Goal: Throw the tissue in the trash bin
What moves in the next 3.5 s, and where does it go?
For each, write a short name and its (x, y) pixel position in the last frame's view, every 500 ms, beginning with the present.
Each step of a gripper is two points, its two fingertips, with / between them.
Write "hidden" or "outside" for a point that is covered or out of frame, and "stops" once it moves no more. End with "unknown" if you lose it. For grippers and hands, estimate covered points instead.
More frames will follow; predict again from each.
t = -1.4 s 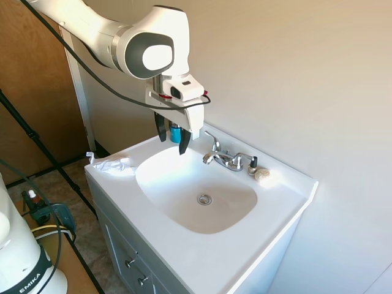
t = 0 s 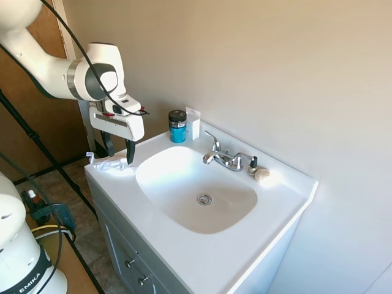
crumpled white tissue: (112, 165) (111, 164) (113, 163) (116, 159) (116, 149) (116, 139) (118, 139) hidden
gripper: (130, 162)/(113, 156) (128, 169)/(111, 163) (130, 169)/(115, 163) (129, 164)/(122, 161) (120, 133)/(119, 133) (117, 132)/(117, 132) (119, 140)/(119, 140) (122, 140)/(118, 140)

